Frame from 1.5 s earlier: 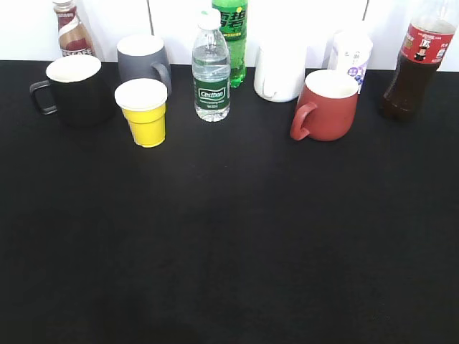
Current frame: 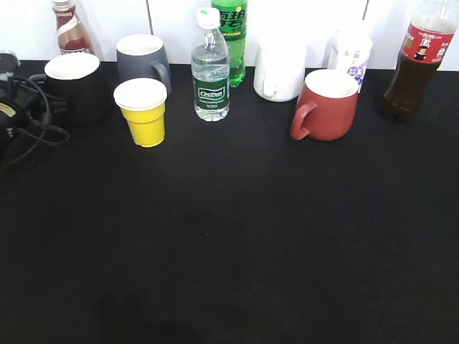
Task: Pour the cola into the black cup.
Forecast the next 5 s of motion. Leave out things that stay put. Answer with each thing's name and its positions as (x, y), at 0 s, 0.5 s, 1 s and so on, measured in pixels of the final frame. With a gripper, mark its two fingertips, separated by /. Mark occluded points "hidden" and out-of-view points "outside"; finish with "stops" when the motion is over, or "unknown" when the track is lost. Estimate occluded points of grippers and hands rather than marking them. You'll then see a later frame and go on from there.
black mug with white interior: (75, 88) (62, 97) (49, 106) (45, 109) (45, 110) (59, 121) (77, 134) (93, 146) (110, 157) (119, 164) (119, 165)
cola bottle with red label: (420, 54) (420, 54) (420, 54) (421, 54) (421, 54) (440, 28) (416, 18) (337, 36) (259, 55) (215, 64) (214, 60)
robot's left gripper: (46, 88)/(50, 88) (7, 77)/(12, 77) outside/(4, 92) (0, 92)/(5, 92) (0, 92)/(5, 92) (17, 95)/(21, 95) (67, 110)/(71, 111) (80, 113)/(84, 115) (94, 122)/(98, 124) stops
robot's right gripper: outside outside outside (446, 74)/outside (392, 74)/(430, 74) (398, 69)/(422, 68) (358, 11)/outside (239, 69)/(256, 41) (242, 64)/(249, 31) (248, 48)/(252, 16) (247, 39)/(251, 7)

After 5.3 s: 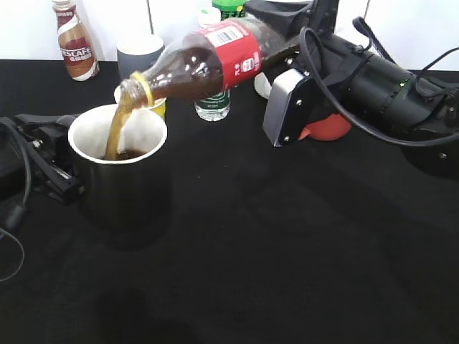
black mug with white interior: (120, 166) (116, 158) (110, 145) (15, 94) (61, 90) (70, 93) stops
cola bottle with red label: (214, 57) (218, 44) (268, 14) (395, 20) (440, 18) (446, 11) (432, 25) (419, 40) (417, 53) (419, 62) (418, 64)
robot's left gripper: (94, 123)/(98, 125) (90, 117)/(94, 119) (82, 108)/(86, 110) outside (25, 78)/(28, 77) (23, 97)/(43, 95) outside/(3, 69) outside outside outside outside/(22, 97)
robot's right gripper: (249, 37)/(254, 6) (245, 38)/(254, 4) (236, 38)/(258, 24) (362, 35)/(390, 34) (415, 19)/(446, 22) (421, 8)/(453, 10) (446, 19)/outside (396, 66)/(418, 65) (389, 76)/(411, 75) (379, 103)/(414, 100) (408, 104)/(448, 103)

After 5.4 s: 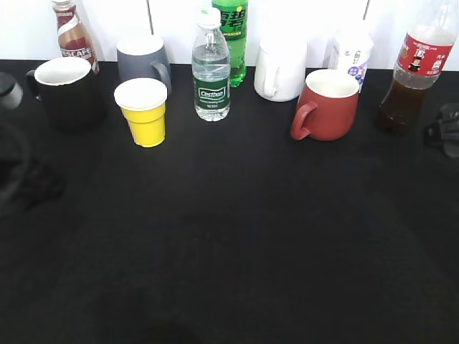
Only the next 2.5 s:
robot's left gripper: (34, 189)/(59, 193) outside stops
robot's right gripper: (431, 139)/outside outside outside stops

